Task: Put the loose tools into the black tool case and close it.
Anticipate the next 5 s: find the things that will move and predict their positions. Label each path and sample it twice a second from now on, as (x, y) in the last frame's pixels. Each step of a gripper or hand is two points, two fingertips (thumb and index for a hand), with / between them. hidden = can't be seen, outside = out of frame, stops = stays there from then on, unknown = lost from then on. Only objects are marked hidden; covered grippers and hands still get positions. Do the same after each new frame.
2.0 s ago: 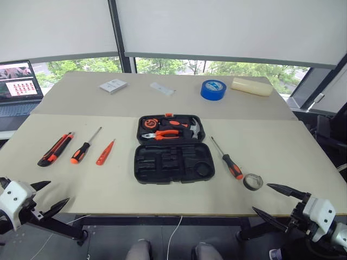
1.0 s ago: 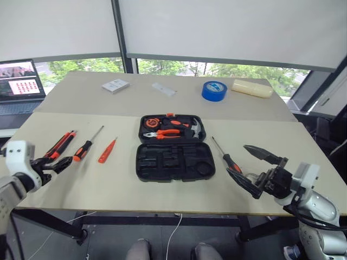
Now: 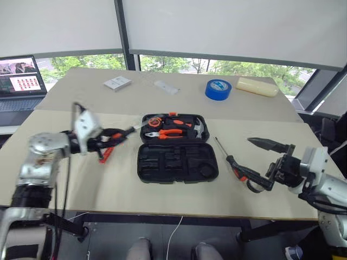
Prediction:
black and orange screwdriver: (127, 133) (158, 146) (165, 148) (166, 149) (166, 149) (165, 149) (166, 148) (166, 147) (163, 148) stops
black and orange screwdriver: (233, 162) (232, 161) (232, 161) (233, 161) (232, 161) (231, 160) (232, 155) (235, 143) (215, 134) (200, 142) (184, 151)
left gripper: (124, 131)/(127, 138) (155, 144)/(155, 148) (164, 144)/(164, 151) (169, 145)/(169, 149) (158, 145)/(162, 155) (138, 145)/(146, 168) (136, 155)/(142, 180) (135, 156)/(142, 180) (132, 154)/(140, 176) (131, 153)/(140, 174) (130, 151)/(140, 171)
right gripper: (247, 139)/(233, 165) (252, 144)/(238, 170) (253, 148)/(239, 173) (253, 151)/(239, 175) (269, 162)/(251, 181) (285, 169)/(263, 181) (266, 157)/(248, 166) (251, 148)/(239, 155) (225, 136)/(218, 143) (208, 142)/(205, 148) (191, 148)/(191, 153)
human hand: outside outside outside outside outside outside (341, 107)/(344, 112) (342, 129)/(345, 136) outside outside outside

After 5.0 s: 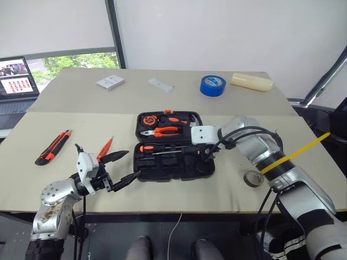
orange voltage tester pen: (104, 151) (103, 151) (102, 152) (103, 151) (106, 149) (118, 151) (137, 155) (156, 158) (159, 156) (156, 157) (157, 159)
left gripper: (130, 151)/(140, 171) (129, 152)/(140, 171) (126, 152)/(138, 171) (103, 159)/(117, 174) (47, 177)/(69, 183) (72, 170)/(88, 176) (110, 163)/(118, 170) (148, 156)/(148, 164) (159, 153)/(156, 160) (159, 148)/(153, 161) (153, 141)/(156, 152)
right gripper: (191, 148)/(191, 153) (183, 149)/(184, 153) (176, 148)/(176, 152) (186, 147)/(184, 156) (219, 146)/(212, 168) (228, 145)/(220, 170) (231, 147)/(223, 172) (235, 148)/(227, 175) stops
human hand: outside outside (307, 116)/(319, 131) (304, 116)/(317, 131) outside outside outside outside outside (323, 141)/(327, 147) (313, 134)/(322, 144)

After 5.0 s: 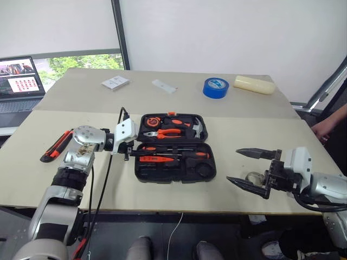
orange and black utility knife: (58, 146) (57, 147) (52, 149) (53, 149) (54, 148) (56, 147) (112, 146) (161, 165) (166, 170) (167, 173) (168, 175)
left gripper: (153, 141)/(156, 152) (159, 154)/(158, 158) (118, 147)/(126, 157) (78, 154)/(93, 163) (67, 150)/(79, 154) (56, 148)/(65, 149) (110, 142)/(114, 152) (159, 158)/(155, 172) (167, 158)/(164, 175) (168, 156)/(166, 172) (165, 166)/(164, 169)
right gripper: (235, 151)/(226, 177) (237, 151)/(227, 177) (240, 148)/(226, 172) (236, 152)/(223, 176) (230, 153)/(217, 178) (228, 155)/(215, 181) (240, 160)/(228, 187) (236, 164)/(228, 192) (235, 163)/(226, 190) (235, 160)/(225, 187) (235, 159)/(224, 185)
human hand: (313, 134)/(322, 144) (312, 134)/(318, 141) (306, 130)/(314, 139) (307, 130)/(314, 139) (309, 131)/(315, 140) (310, 132)/(317, 142) (311, 132)/(317, 140) (310, 132)/(316, 142) (311, 133)/(317, 142) stops

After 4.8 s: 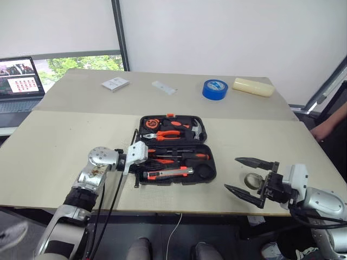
black tool case: (175, 151) (175, 152) (173, 153) (174, 152) (175, 153) (174, 152) (173, 152) (173, 152) (173, 152) (170, 153) (172, 167)
black and orange screwdriver: (164, 151) (164, 153) (162, 154) (163, 154) (165, 154) (163, 154) (162, 153) (163, 154) (163, 153) (159, 154) (160, 167)
black and orange screwdriver: (185, 157) (185, 158) (184, 158) (184, 158) (186, 158) (185, 158) (184, 158) (185, 159) (184, 158) (182, 159) (184, 174)
orange voltage tester pen: (158, 162) (158, 163) (156, 164) (157, 164) (158, 164) (157, 164) (156, 164) (157, 165) (156, 164) (152, 165) (153, 180)
orange and black utility knife: (168, 174) (168, 175) (166, 177) (167, 177) (168, 177) (167, 177) (166, 177) (166, 178) (166, 176) (163, 178) (163, 195)
small dark tape roll: (254, 181) (254, 181) (252, 182) (253, 182) (251, 182) (228, 177) (205, 172) (205, 174) (203, 174) (201, 174) (205, 192)
left gripper: (164, 164)/(163, 168) (167, 168)/(165, 171) (156, 154)/(155, 174) (151, 161)/(152, 187) (150, 169)/(154, 198) (147, 167)/(152, 195) (144, 165)/(151, 192) (139, 165)/(147, 192) (106, 145)/(114, 154) (134, 149)/(134, 152) (137, 160)/(137, 164)
right gripper: (235, 159)/(224, 185) (236, 160)/(224, 185) (266, 170)/(250, 190) (266, 175)/(252, 195) (253, 177)/(242, 196) (228, 174)/(220, 188) (203, 172)/(198, 179) (200, 172)/(200, 181) (213, 148)/(210, 161) (204, 147)/(204, 149) (205, 159)/(205, 162)
human hand: (311, 133)/(317, 141) (313, 137)/(319, 146) (313, 138)/(320, 147) (314, 138)/(321, 147) (317, 138)/(324, 147) outside outside outside outside outside outside

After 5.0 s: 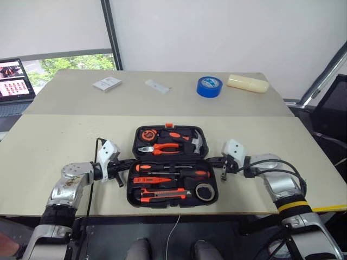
black tool case: (172, 167) (172, 166) (173, 166) (172, 172) (171, 177) (171, 183) (171, 186) (170, 176) (169, 166) (168, 164) (166, 165)
black and orange screwdriver: (184, 174) (184, 173) (186, 173) (185, 176) (184, 179) (183, 181) hidden hidden hidden hidden hidden
small dark tape roll: (205, 192) (205, 191) (207, 193) (205, 196) (203, 199) (202, 201) hidden hidden hidden hidden hidden
left gripper: (137, 160)/(137, 164) (114, 139)/(128, 144) (143, 144)/(143, 147) (136, 150)/(137, 153) (129, 157)/(132, 160) (117, 163)/(123, 168) (119, 150)/(125, 154) (134, 149)/(134, 151) (147, 157)/(147, 159) (177, 157)/(177, 159) (185, 157)/(185, 159)
right gripper: (205, 159)/(205, 162) (228, 140)/(217, 153) (201, 147)/(201, 150) (208, 154)/(207, 157) (215, 161)/(213, 165) (225, 166)/(220, 174) (228, 197)/(225, 205) (210, 197)/(209, 200) (202, 170)/(202, 172) (202, 166)/(202, 168) (197, 173)/(197, 175)
human hand: outside outside (329, 153)/(337, 164) (331, 158)/(338, 168) (332, 162)/(339, 171) (335, 166)/(340, 175) (336, 169)/(340, 177) (334, 168)/(339, 176) (333, 166)/(337, 174) stops

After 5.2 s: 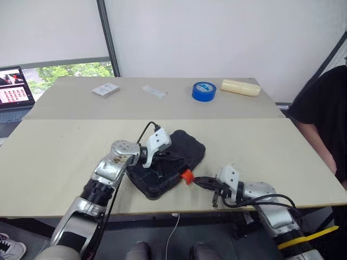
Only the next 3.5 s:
left gripper: (183, 157)/(183, 159) (181, 158)/(181, 159) (178, 159)/(178, 160) (174, 158)/(174, 159) (172, 157)/(172, 158) (172, 157)/(172, 158) (163, 157)/(165, 160) (117, 157)/(126, 170)
right gripper: (193, 179)/(193, 181) (191, 179)/(191, 181) (194, 179)/(194, 181) (183, 179)/(183, 181) (181, 176)/(181, 178) (178, 176)/(178, 178) (185, 174)/(184, 179) (226, 162)/(218, 180)
human hand: (331, 167)/(335, 175) (331, 168)/(336, 176) outside (326, 158)/(327, 170) outside outside outside outside

